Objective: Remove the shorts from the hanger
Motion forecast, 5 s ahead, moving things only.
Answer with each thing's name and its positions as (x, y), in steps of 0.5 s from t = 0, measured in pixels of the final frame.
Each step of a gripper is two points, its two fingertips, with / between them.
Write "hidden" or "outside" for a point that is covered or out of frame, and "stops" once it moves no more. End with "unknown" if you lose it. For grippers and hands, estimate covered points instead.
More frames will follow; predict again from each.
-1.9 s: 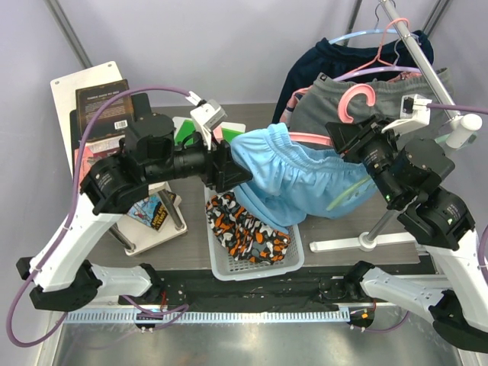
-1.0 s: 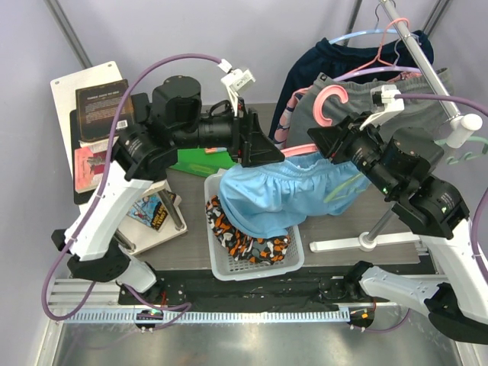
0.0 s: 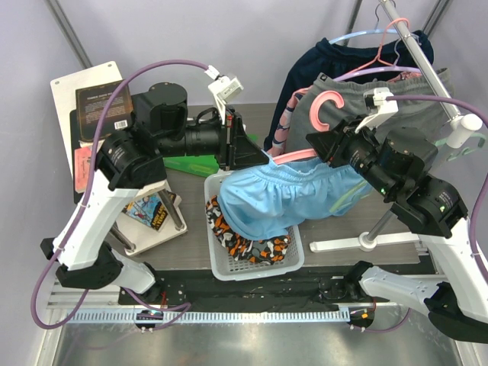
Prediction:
light blue shorts: (288, 195) (288, 191) (290, 192) (285, 197) (269, 186) (229, 167) (227, 162) (223, 162) (253, 188) (253, 200) (254, 214)
thick pink plastic hanger: (305, 159) (316, 156) (325, 145) (297, 140) (317, 140) (329, 142) (319, 139) (319, 140) (328, 144) stops
robot's left gripper: (267, 157)/(269, 159) (249, 152)/(249, 152) (229, 153)/(229, 153) (257, 149)/(257, 149) (249, 121)/(249, 121) (209, 74)/(209, 74) (207, 64)/(207, 64) (206, 64)/(206, 64) (274, 93)/(274, 93) (260, 124)/(260, 124) (254, 171)/(254, 171)
robot's right gripper: (312, 134)/(317, 133) (326, 133)/(331, 133) (347, 128)/(351, 130) (322, 111)/(324, 112) (349, 103)/(350, 104) (363, 105)/(364, 106) (350, 103)/(352, 104) (352, 104)/(354, 105) (367, 109)/(368, 110) stops

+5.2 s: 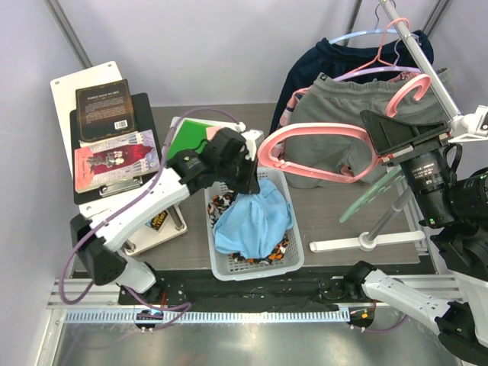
thick pink plastic hanger: (329, 146) (327, 148) (320, 147) (314, 150) (313, 159) (315, 160) (320, 158) (316, 155) (305, 133) (333, 117) (382, 135)
robot's left gripper: (260, 191)/(260, 191) (261, 216)/(261, 216) (252, 186)/(271, 193) (196, 118)/(220, 131) (230, 103)/(243, 130) (269, 136)/(275, 154) (256, 153)/(260, 166) (262, 155)/(264, 159) (248, 141)/(248, 141) (280, 122)/(280, 122) (332, 136)/(332, 136)
robot's right gripper: (365, 111)/(367, 112) (363, 113)/(365, 114) (357, 113)/(359, 114) (341, 113)/(344, 113) (328, 125)/(332, 125) (329, 128)/(333, 128) (338, 127)/(343, 127) (337, 125)/(341, 126) (325, 115)/(351, 120) (451, 141)/(458, 148) (483, 161)/(481, 170)

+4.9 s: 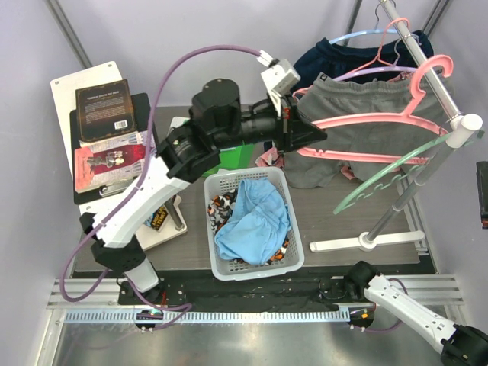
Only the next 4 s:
thick pink plastic hanger: (377, 131) (401, 152) (406, 158) (410, 156) (404, 153) (401, 158) (407, 157) stops
robot's left gripper: (326, 132)/(326, 133) (348, 156)/(348, 156) (346, 172)/(346, 172) (321, 171)/(332, 189) (274, 186)/(286, 203) (242, 224)/(253, 240) (245, 221)/(257, 236) (231, 232)/(242, 243) (223, 242)/(230, 249)
robot's right gripper: (484, 161)/(482, 170) (477, 163)/(477, 173) (480, 163)/(481, 173) (410, 164)/(422, 171) (314, 203)/(330, 197) (332, 219)/(337, 211) (390, 208)/(392, 208) (319, 229)/(333, 229) (298, 228)/(313, 234)

